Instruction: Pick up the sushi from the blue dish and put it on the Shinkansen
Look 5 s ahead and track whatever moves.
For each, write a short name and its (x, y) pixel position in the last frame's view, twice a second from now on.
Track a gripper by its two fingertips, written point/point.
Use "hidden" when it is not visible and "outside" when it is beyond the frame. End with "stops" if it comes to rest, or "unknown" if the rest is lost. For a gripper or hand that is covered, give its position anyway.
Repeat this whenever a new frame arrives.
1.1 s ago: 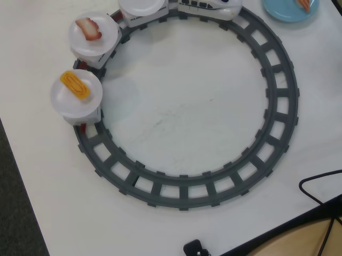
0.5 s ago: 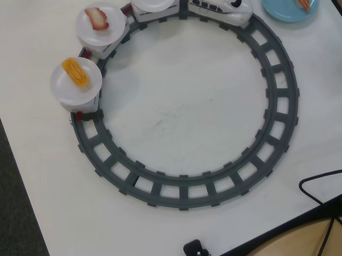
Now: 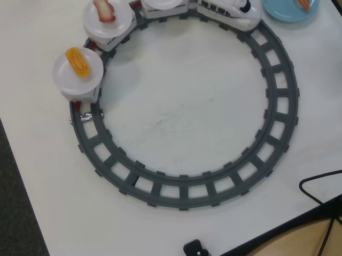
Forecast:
orange striped salmon sushi: (303, 2) (303, 2) (303, 2) (303, 2) (303, 2) (303, 2) hidden hidden hidden (306, 3) (272, 11)
white toy Shinkansen train: (230, 12) (239, 16) (247, 20) (254, 25) (260, 30) (267, 35) (272, 43) (277, 53) (280, 63) (284, 73) (286, 84)
yellow egg sushi: (77, 62) (81, 51) (85, 42) (91, 32) (97, 24) (104, 16) (111, 9) (120, 3) (128, 1) (135, 0) hidden
red and white octopus sushi: (105, 10) (114, 4) (123, 0) (129, 0) hidden hidden hidden hidden hidden hidden hidden
white robot gripper: outside outside outside outside outside outside outside outside outside (296, 10)/(309, 2) (265, 21)/(278, 10)

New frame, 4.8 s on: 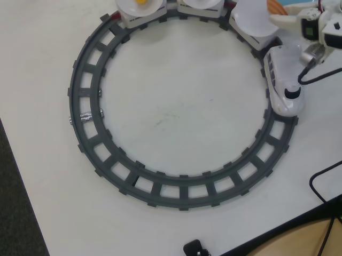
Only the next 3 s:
orange striped salmon sushi: (277, 9) (265, 15) (274, 22) (280, 30) (290, 40) (294, 51) (297, 62)
white toy Shinkansen train: (285, 80) (287, 91) (287, 102) (286, 111) (284, 121) (281, 131) (275, 140)
red and white octopus sushi: hidden hidden hidden hidden (243, 0) (253, 3) (262, 9)
white robot gripper: (269, 18)/(282, 7) (259, 25)/(271, 15) (268, 32)/(280, 22) (273, 39)/(286, 29) (283, 47)/(296, 35) (337, 66)/(298, 24) outside

